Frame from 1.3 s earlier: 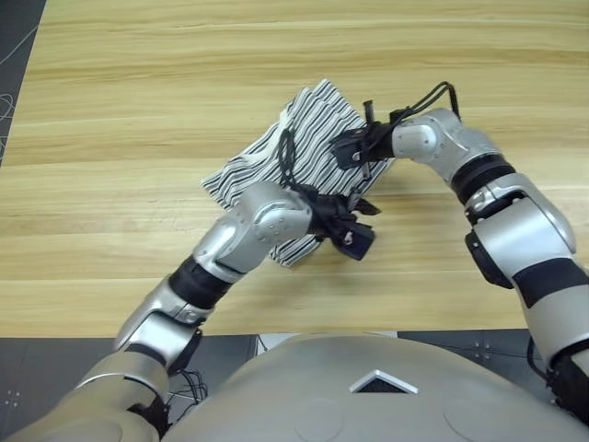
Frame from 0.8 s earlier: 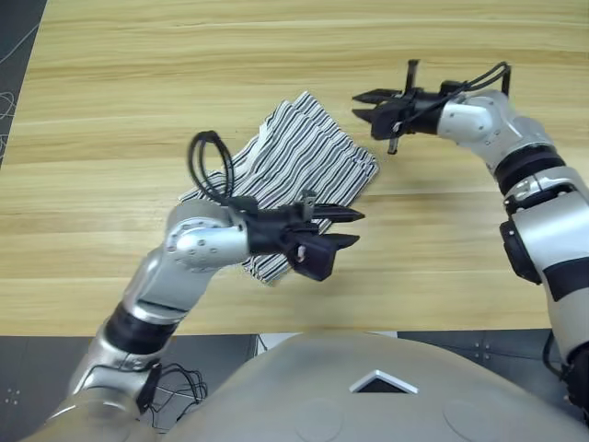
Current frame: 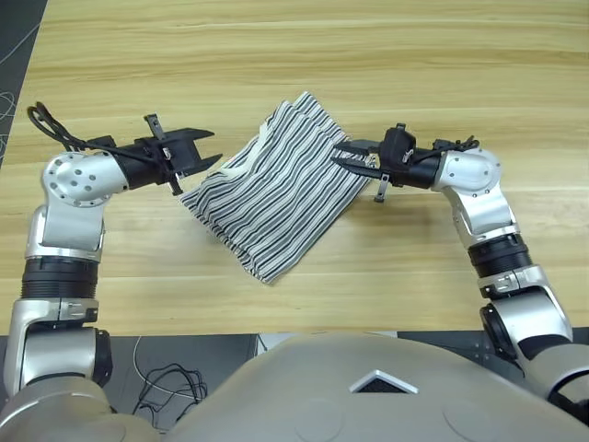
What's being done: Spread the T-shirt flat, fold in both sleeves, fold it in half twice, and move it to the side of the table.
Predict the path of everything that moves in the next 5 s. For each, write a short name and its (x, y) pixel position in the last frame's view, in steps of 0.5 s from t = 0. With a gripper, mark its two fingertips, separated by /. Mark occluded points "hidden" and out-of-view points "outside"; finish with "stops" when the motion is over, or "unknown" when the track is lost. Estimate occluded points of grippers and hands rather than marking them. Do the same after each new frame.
black-and-white striped T-shirt: (282, 187) (285, 188) (292, 193) (297, 202) (297, 202) (297, 202) (297, 207) stops
left gripper: (215, 134)/(223, 155) (228, 171)/(231, 189) (244, 195)/(243, 212) (239, 204)/(239, 224) (191, 203)/(189, 230) (223, 216)/(213, 244) (245, 224)/(229, 254) (248, 228)/(232, 260) (237, 229)/(224, 260) (241, 235)/(227, 265) (250, 245)/(236, 271)
right gripper: (333, 146)/(330, 159) (330, 181)/(330, 192) (338, 173)/(337, 184) (353, 182)/(354, 195) (390, 241)/(397, 262) (359, 236)/(365, 262) (341, 242)/(348, 270) (339, 251)/(348, 278) (343, 260)/(353, 287) (331, 267)/(343, 293) (324, 271)/(336, 290)

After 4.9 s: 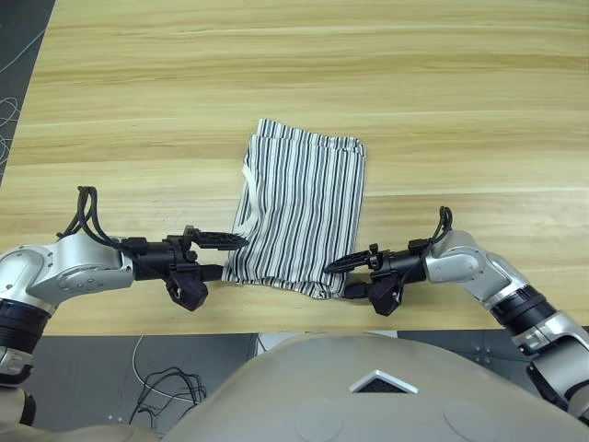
black-and-white striped T-shirt: (297, 211) (299, 209) (308, 212) (308, 216) (305, 210) (300, 197) (297, 191) (297, 191) (390, 174) (546, 146) (551, 148)
left gripper: (249, 242)/(234, 272) (251, 259)/(247, 266) (274, 266)/(271, 271) (277, 259)/(273, 266) (262, 227)/(260, 235) (237, 182)/(237, 193) (222, 157)/(225, 171) (202, 136)/(209, 150) (205, 101)/(216, 113) (223, 56)/(238, 64) (224, 62)/(239, 68)
right gripper: (323, 270)/(337, 293) (327, 274)/(332, 280) (349, 274)/(352, 279) (364, 244)/(367, 253) (358, 196)/(359, 207) (346, 145)/(344, 159) (328, 147)/(326, 164) (286, 176)/(284, 193) (367, 167)/(363, 185) (528, 132)/(522, 152) (442, 109)/(432, 125)

